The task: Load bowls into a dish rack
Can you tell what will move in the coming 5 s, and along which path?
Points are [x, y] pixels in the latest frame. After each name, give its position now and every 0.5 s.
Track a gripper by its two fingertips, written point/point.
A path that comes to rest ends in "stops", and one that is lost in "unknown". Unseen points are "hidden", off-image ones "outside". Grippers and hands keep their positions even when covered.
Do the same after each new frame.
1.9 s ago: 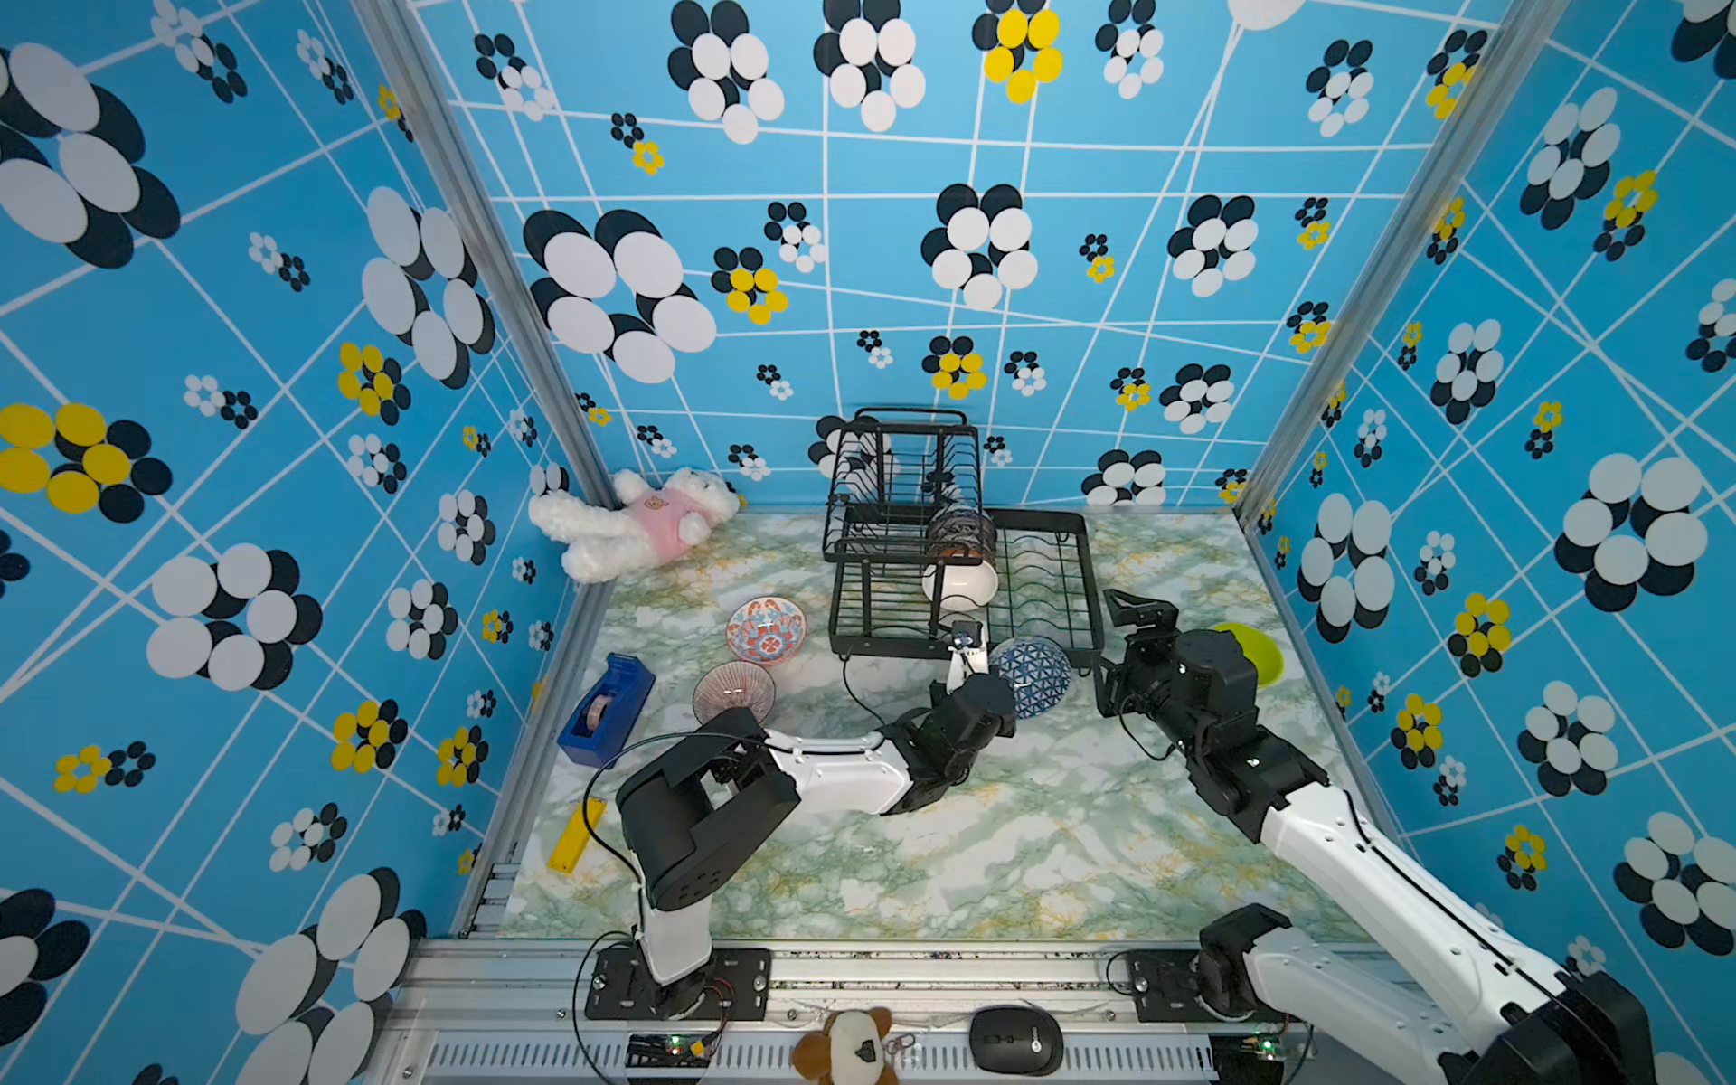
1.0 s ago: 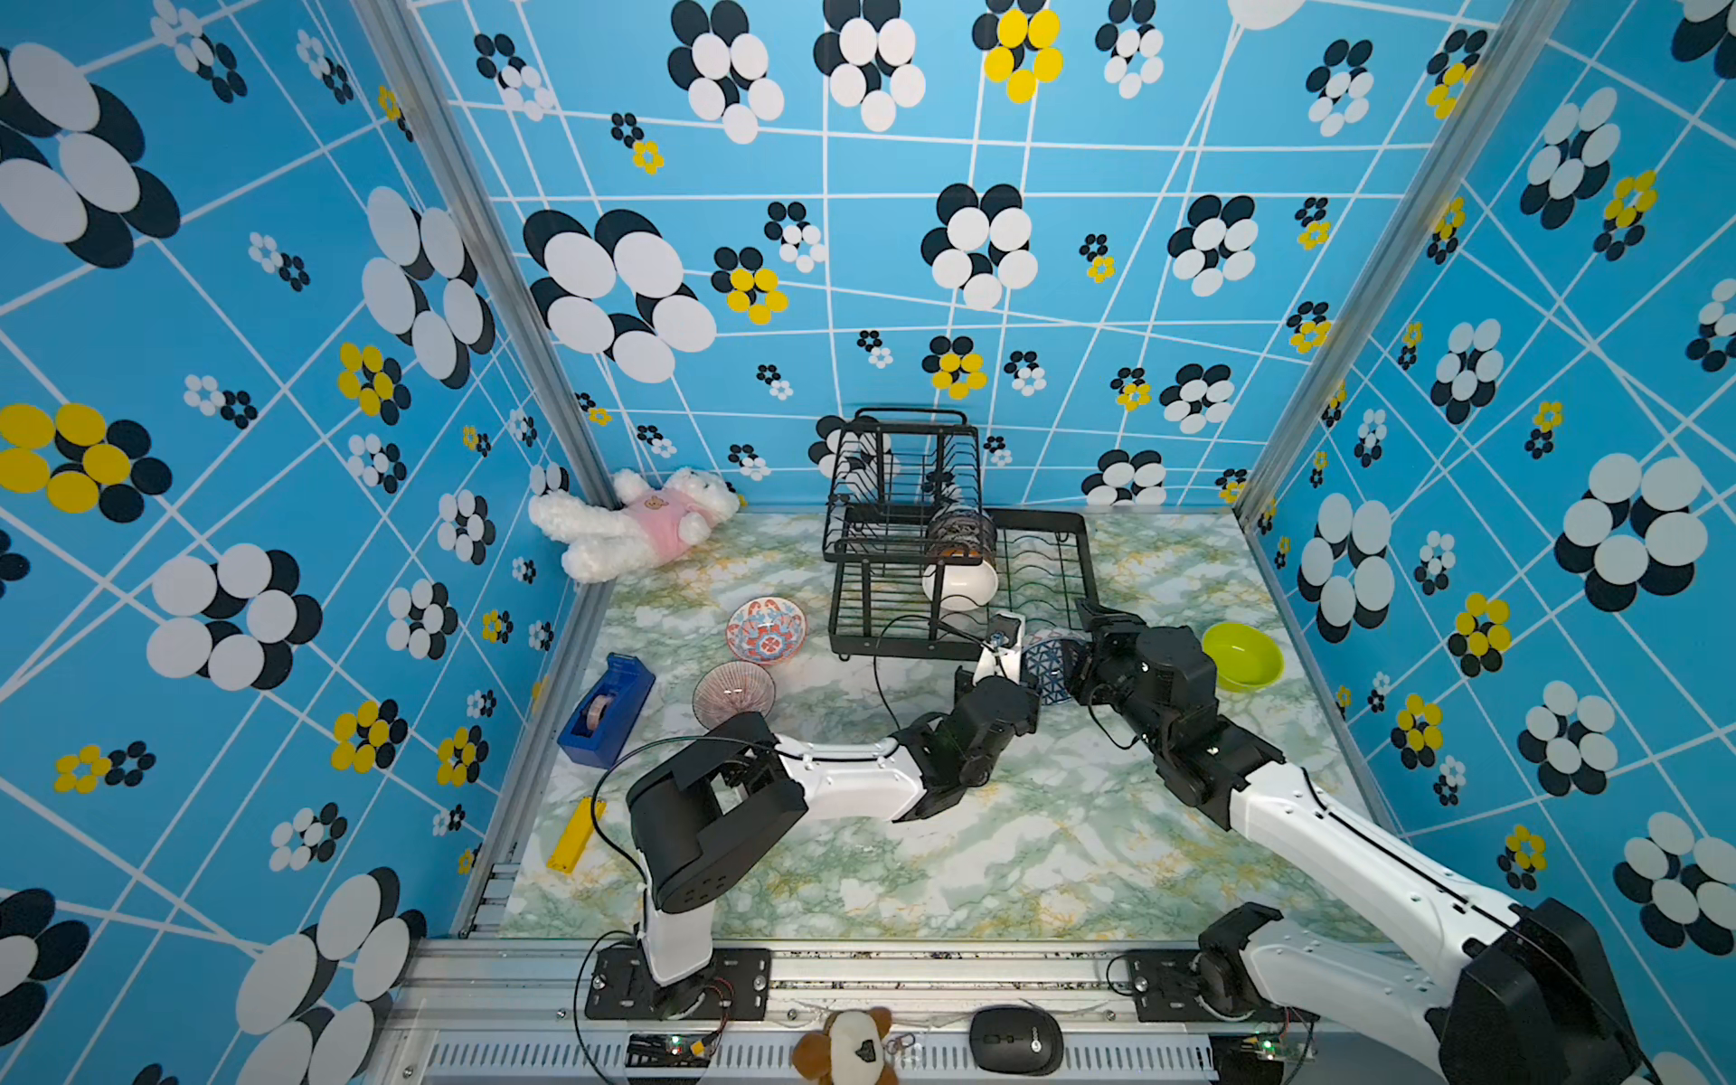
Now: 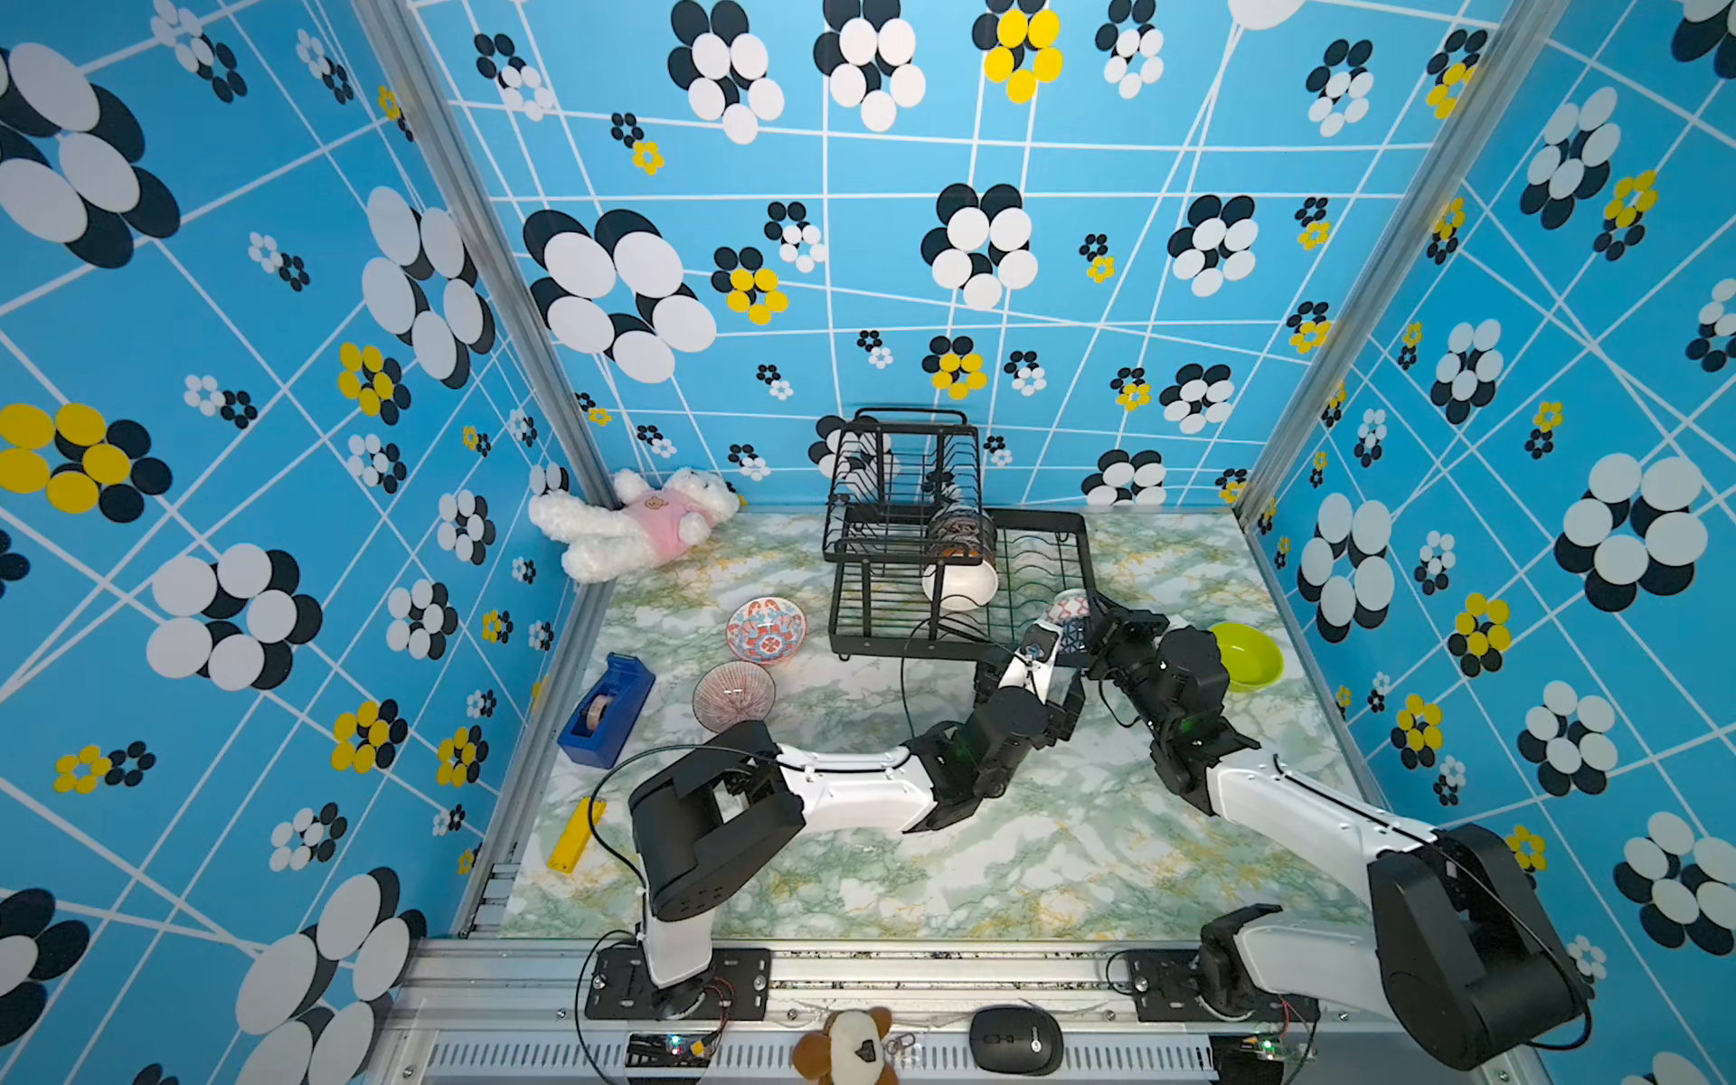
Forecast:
blue patterned bowl: [1071, 627] [1090, 548] [1061, 532] [1040, 527] [1030, 524] [1025, 525] [1025, 530] stops
robot's left gripper: [1019, 645]/[1080, 672] [974, 616]/[1041, 655] [929, 579]/[989, 625] [929, 596]/[989, 641] [915, 592]/[977, 631] [911, 592]/[974, 628] [910, 591]/[973, 627] [910, 593]/[973, 628] [911, 593]/[975, 628] [922, 595]/[986, 633] [987, 616]/[1048, 668]
robot's right gripper: [1090, 591]/[1087, 595] [1106, 520]/[1104, 524] [1061, 498]/[1061, 501] [1044, 505]/[1044, 508] [1032, 497]/[1032, 500] [1027, 504]/[1027, 507] [1030, 504]/[1030, 508] [1032, 506]/[1031, 519] [1038, 497]/[1037, 523] [1060, 505]/[1064, 544] [1169, 581]/[1218, 629]

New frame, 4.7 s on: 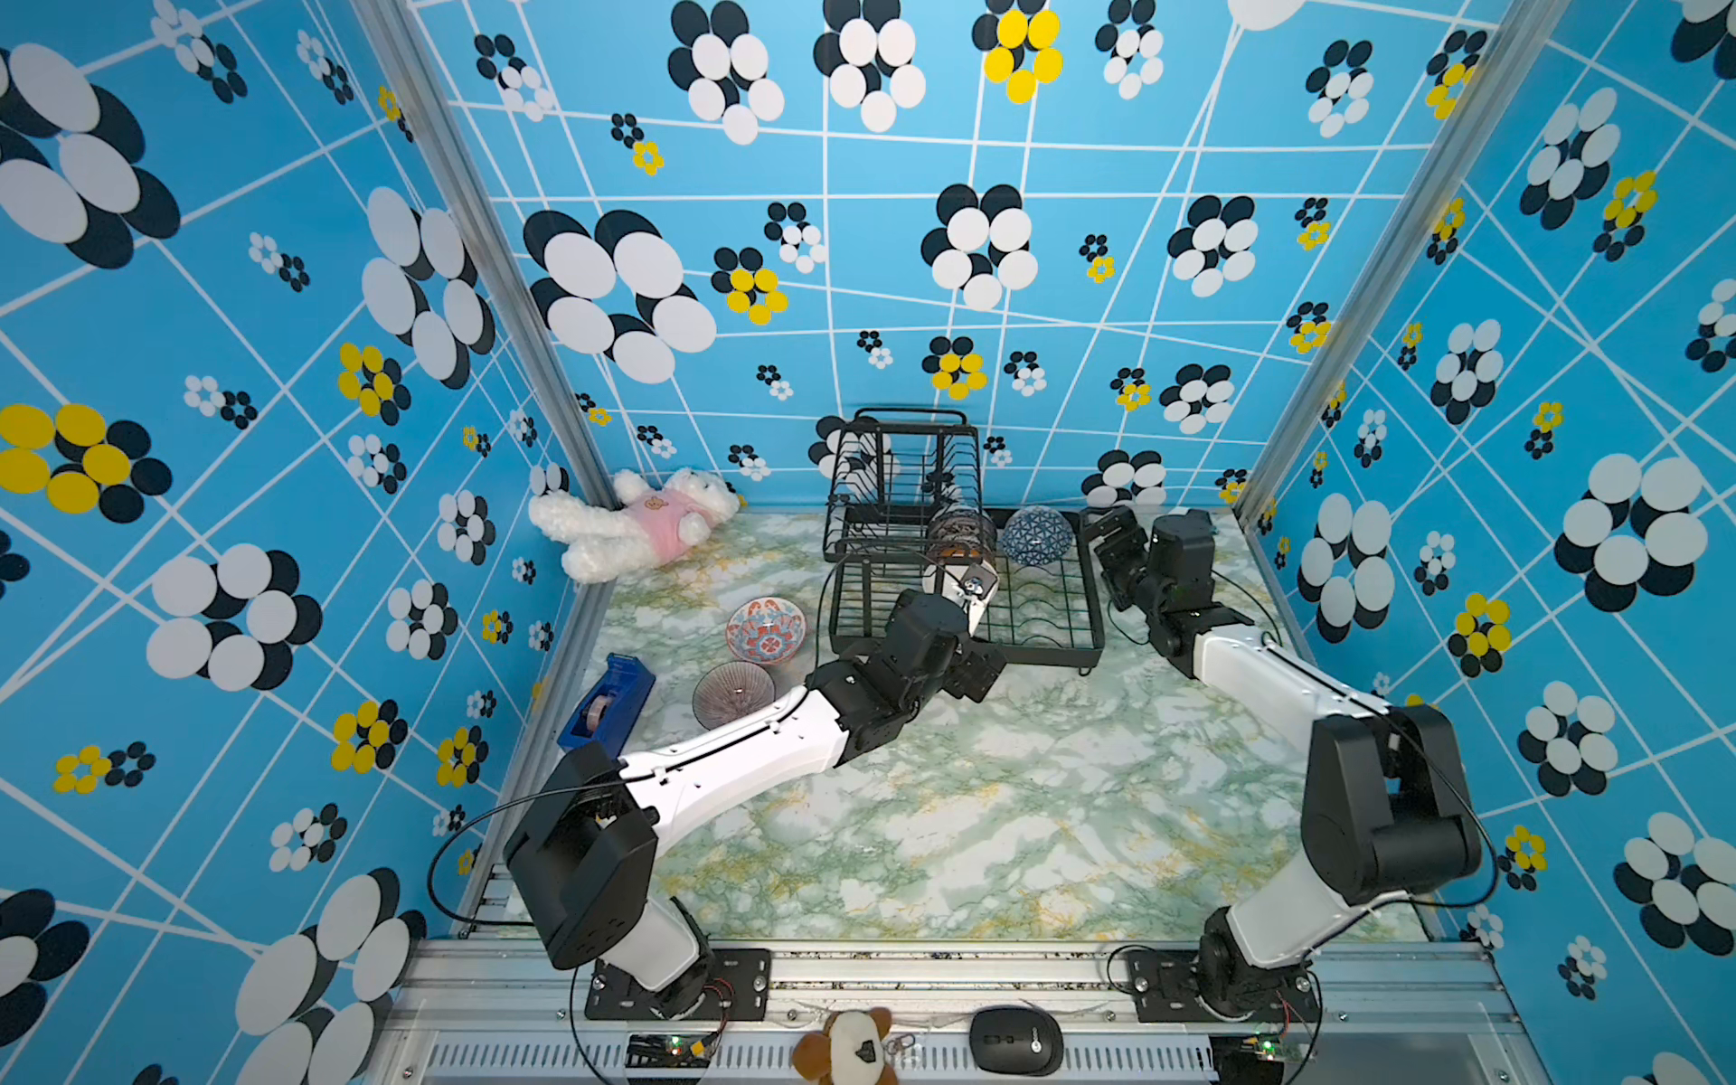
lime green bowl: hidden hidden [1236, 654] [1234, 653] [1198, 644] [1115, 628] [1074, 620] [1051, 627] [1028, 637] [1012, 643] [1009, 651]
robot's left gripper: [936, 601]/[998, 644] [1043, 630]/[1101, 687] [1079, 635]/[1139, 690] [1079, 637]/[1139, 692] [1070, 641]/[1131, 692] [1005, 629]/[1076, 652] [991, 647]/[1050, 651] [983, 654]/[1029, 646] [978, 650]/[1004, 643] [977, 652]/[986, 650] [962, 646]/[966, 645]
robot's right gripper: [1084, 511]/[1106, 560] [1218, 630]/[1271, 681] [1261, 667]/[1296, 708] [1253, 671]/[1265, 685] [1258, 670]/[1261, 674] [1161, 626]/[1164, 627] [1103, 617]/[1107, 618] [1082, 618]/[1086, 619] [1054, 628]/[1057, 628] [1038, 630]/[1042, 629] [1027, 620]/[1080, 624]

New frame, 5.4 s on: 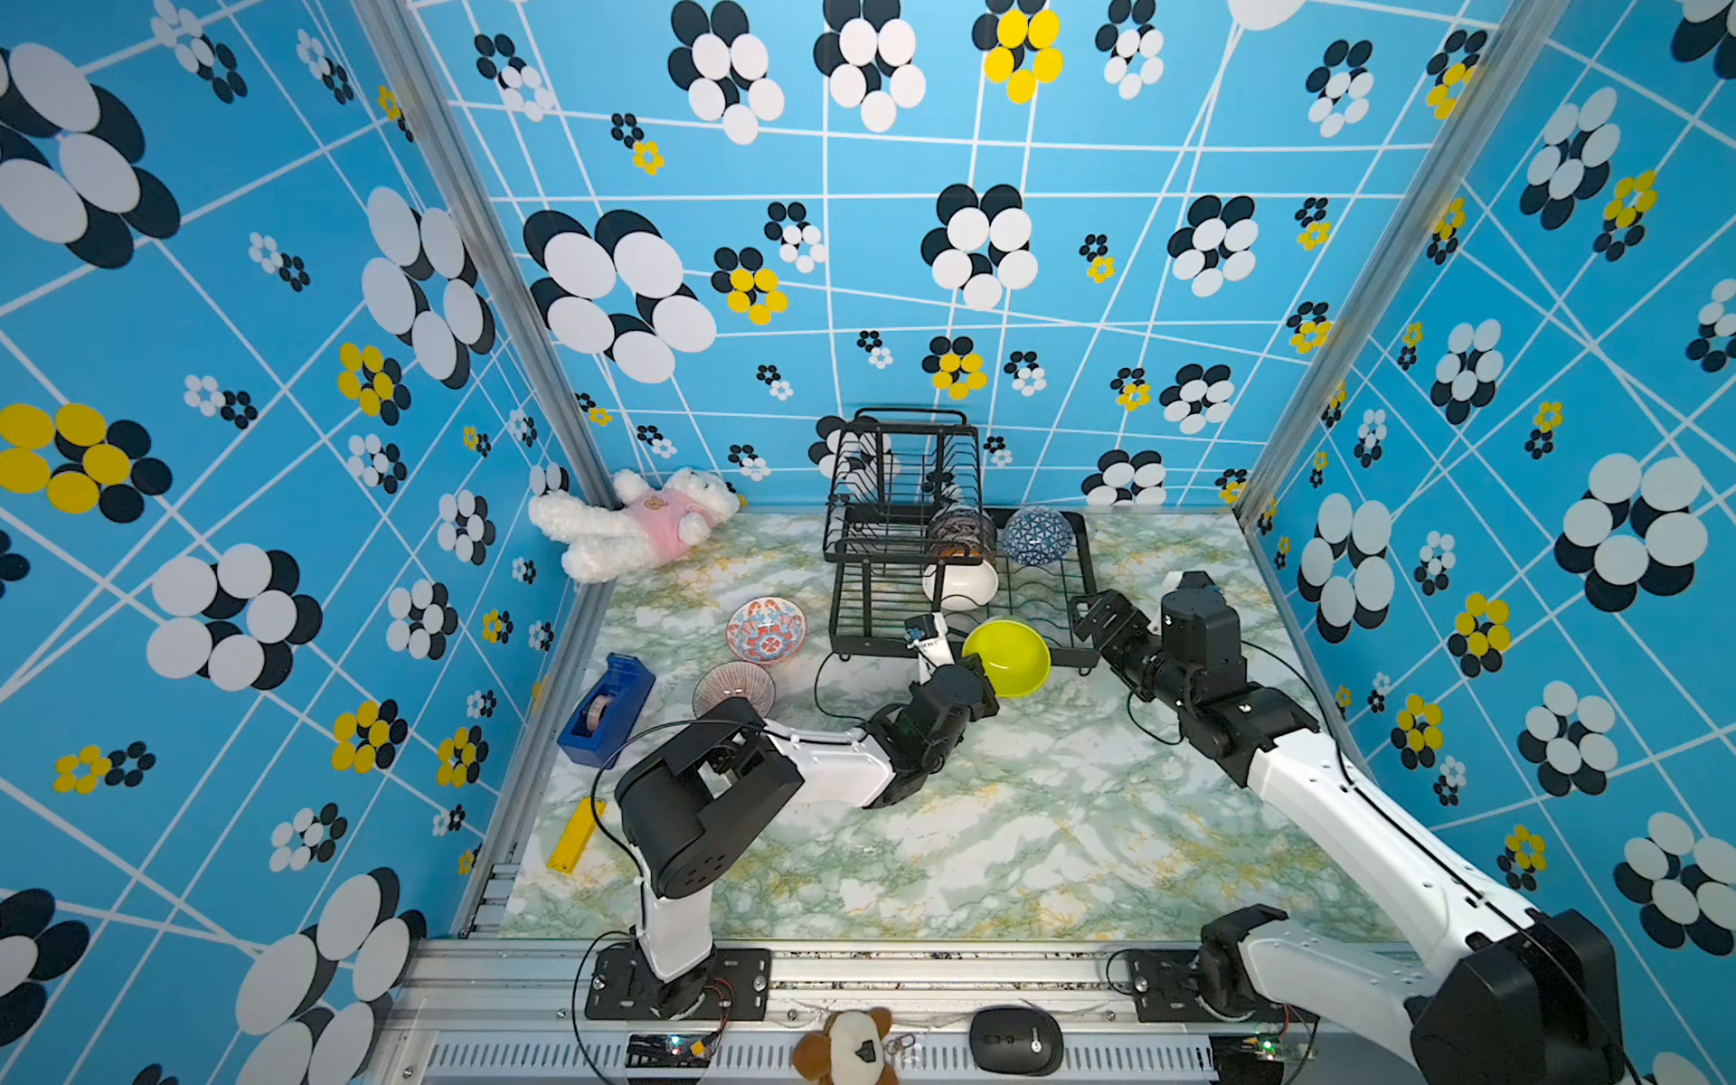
lime green bowl: [1006, 656] [1047, 644] [1054, 643] [1062, 610] [1071, 564] [1052, 548] [1039, 542] [1027, 544] stops
robot's left gripper: [976, 658]/[979, 658] [1013, 635]/[1017, 635] [1027, 639]/[1031, 640] [996, 632]/[1047, 644] [948, 618]/[1018, 633] [940, 622]/[1009, 640] [922, 628]/[989, 645] [913, 625]/[980, 641] stops
robot's right gripper: [1072, 601]/[1113, 644] [1102, 593]/[1092, 658] [1087, 596]/[1073, 634] [1075, 581]/[1073, 584] [1088, 534]/[1086, 536] [1063, 517]/[1063, 520] [1053, 510]/[1052, 513] [1029, 520]/[1029, 522] stops

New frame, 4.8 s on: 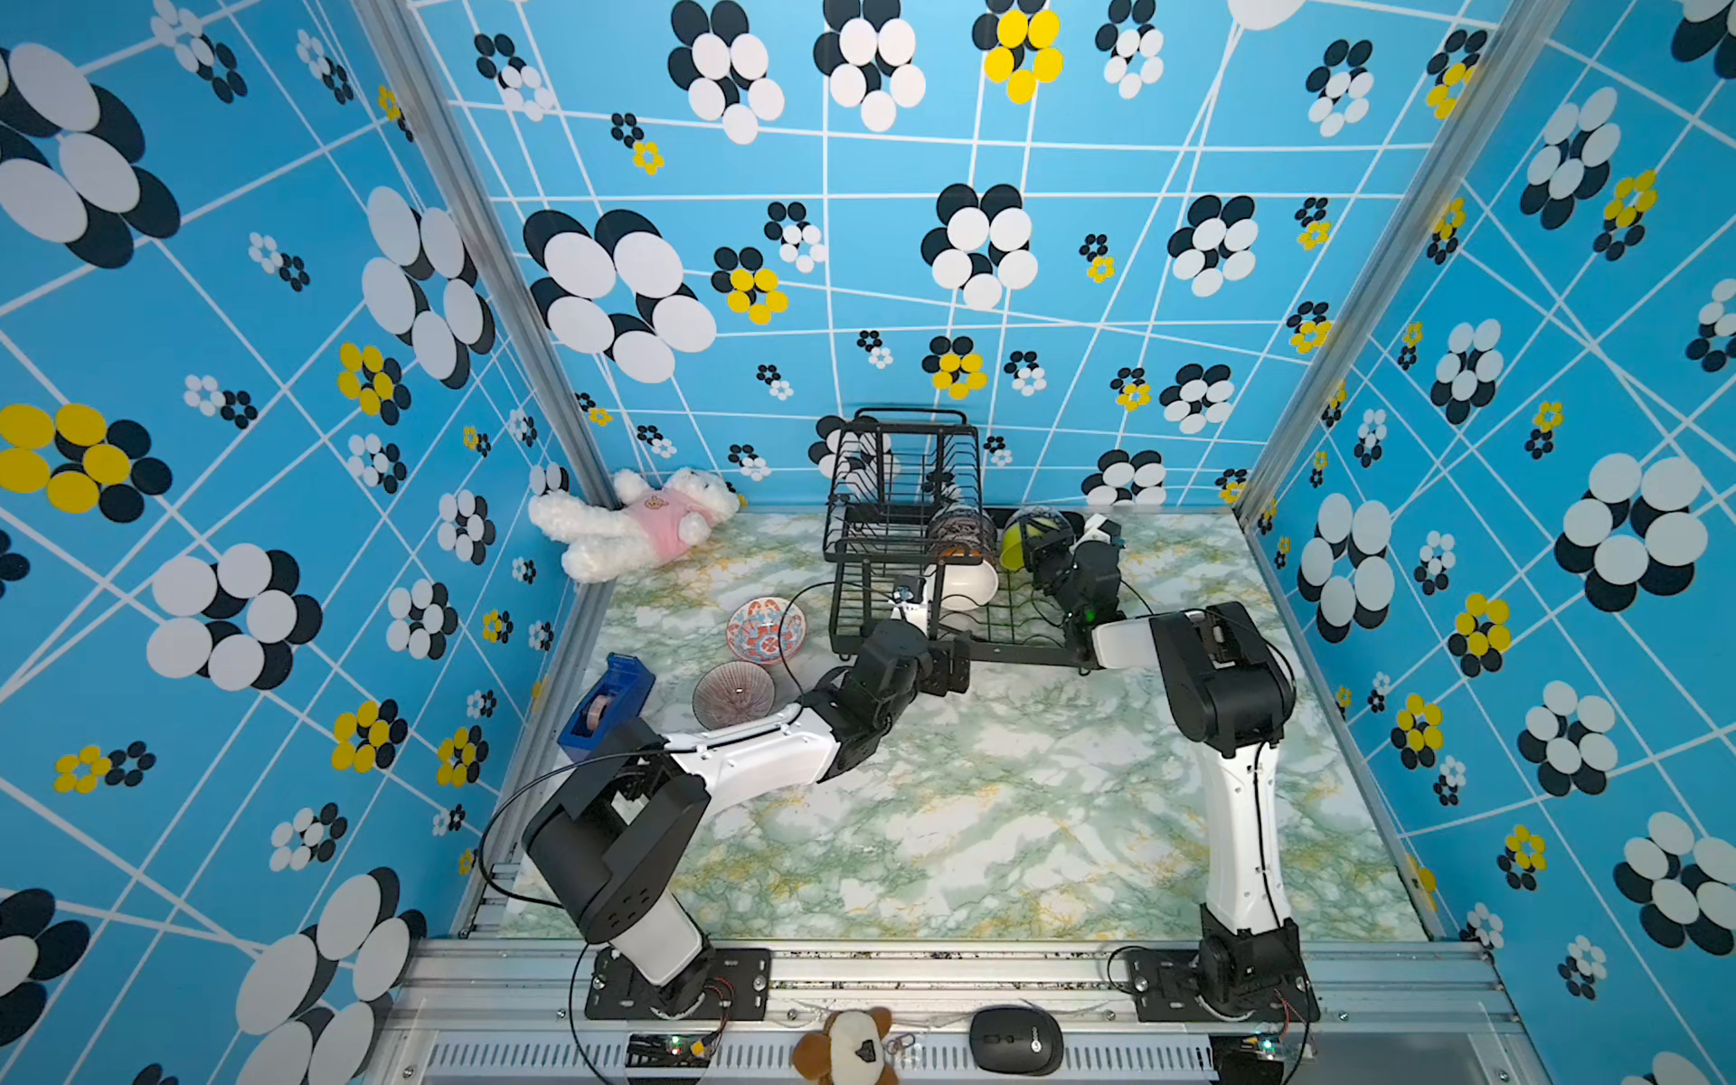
pink striped bowl: [735, 697] [735, 697] [735, 697] [735, 697] hidden hidden hidden hidden hidden hidden [960, 716]
robot's left gripper: [904, 623]/[969, 636] [905, 622]/[970, 634] [901, 622]/[967, 633] [884, 632]/[952, 640] [807, 655]/[878, 658] [744, 683]/[802, 672] [770, 703]/[788, 700] [821, 705]/[825, 705] [964, 740]/[968, 742] [980, 726]/[1004, 737] [934, 663]/[1001, 691]
robot's right gripper: [1023, 519]/[1023, 521] [1027, 526]/[1027, 535] [1028, 524]/[1029, 549] [1042, 512]/[1042, 559] [1041, 526]/[1068, 565] [961, 640]/[1026, 626] [965, 653]/[1032, 639] [1004, 635]/[1074, 629] [1086, 631]/[1151, 650] [1094, 637]/[1152, 664] [1074, 650]/[1132, 675]

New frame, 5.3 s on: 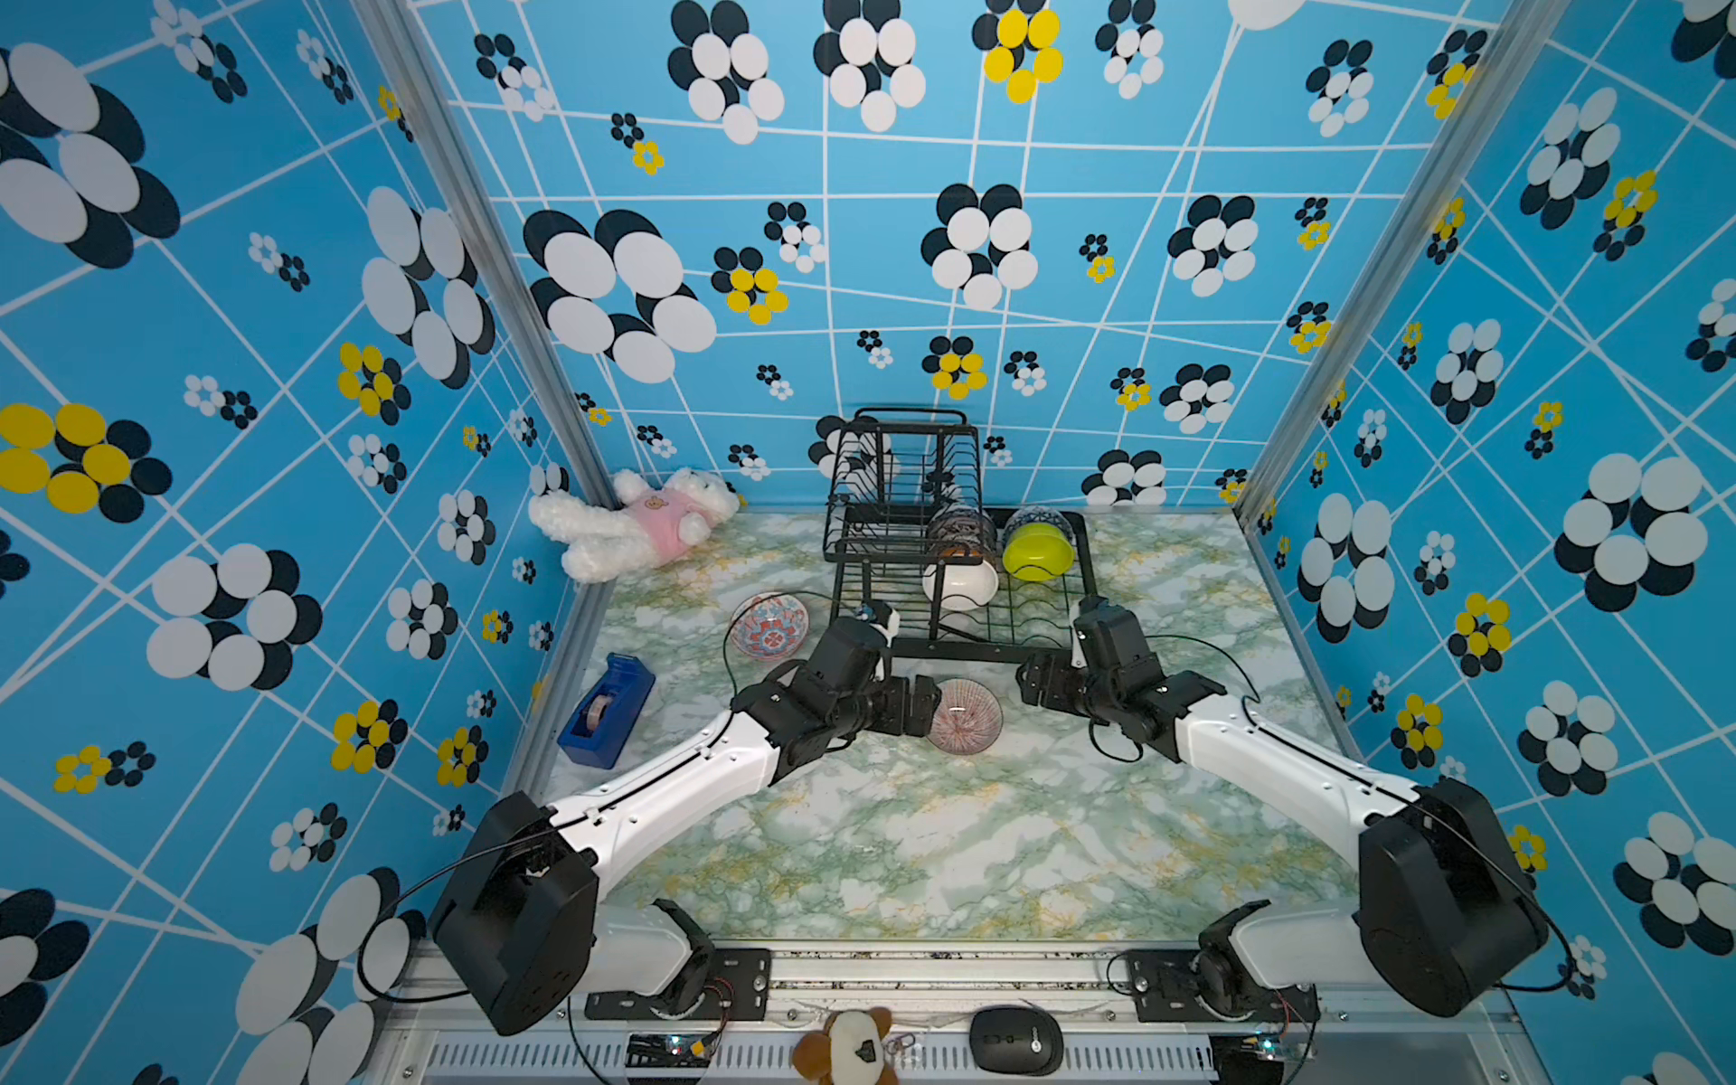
pink striped bowl: [960, 716] [960, 716] [958, 706] [993, 684] [1010, 680] [1012, 681] [1015, 676] [1030, 665] [1043, 657] [1048, 638] [1077, 608]
robot's left gripper: [876, 687]/[940, 697] [889, 711]/[944, 704] [891, 717]/[946, 706] [934, 708]/[981, 701] [969, 689]/[989, 684] [977, 690]/[982, 689] [984, 673]/[989, 672] [992, 662]/[998, 662] [1014, 654]/[1020, 654] [1001, 645]/[1021, 649] [982, 633]/[1055, 654]
robot's right gripper: [1018, 674]/[1071, 685] [983, 704]/[1012, 707] [987, 705]/[991, 705] [1021, 679]/[1025, 679] [1044, 677]/[1049, 677] [1039, 671]/[1052, 671] [1050, 647]/[1083, 670] [1095, 600]/[1100, 655] [1075, 600]/[1066, 640] [1057, 596]/[1056, 600] [1107, 569]/[1105, 573]

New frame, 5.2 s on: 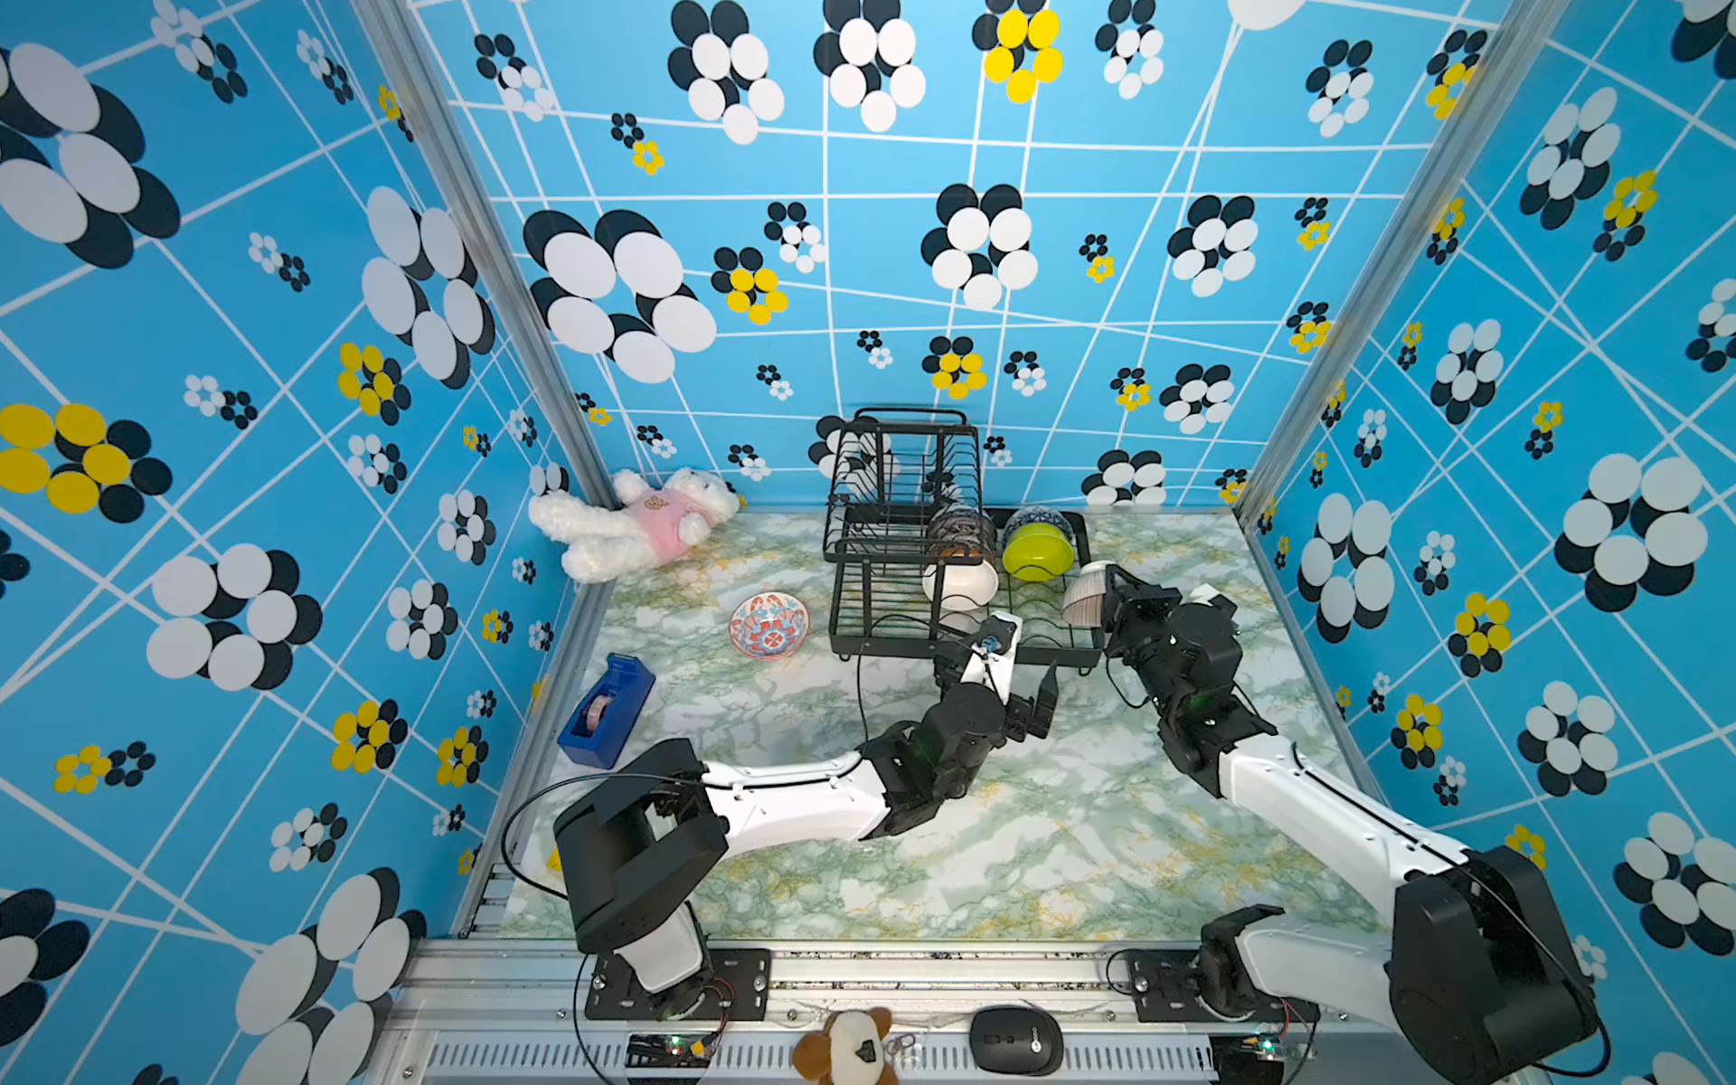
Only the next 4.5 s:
pink striped bowl: [1090, 594] [1080, 583] [1063, 572] [1045, 564] stops
robot's left gripper: [982, 636]/[1055, 665] [975, 628]/[1036, 677] [967, 621]/[1022, 674] [950, 613]/[1005, 663] stops
robot's right gripper: [1110, 566]/[1109, 570] [1090, 558]/[1091, 561] [1060, 549]/[1061, 552] [1034, 539]/[1036, 542] [1027, 538]/[1028, 540] [1026, 542]/[1027, 544] [1026, 542]/[1026, 544] [1030, 543]/[1030, 546] stops

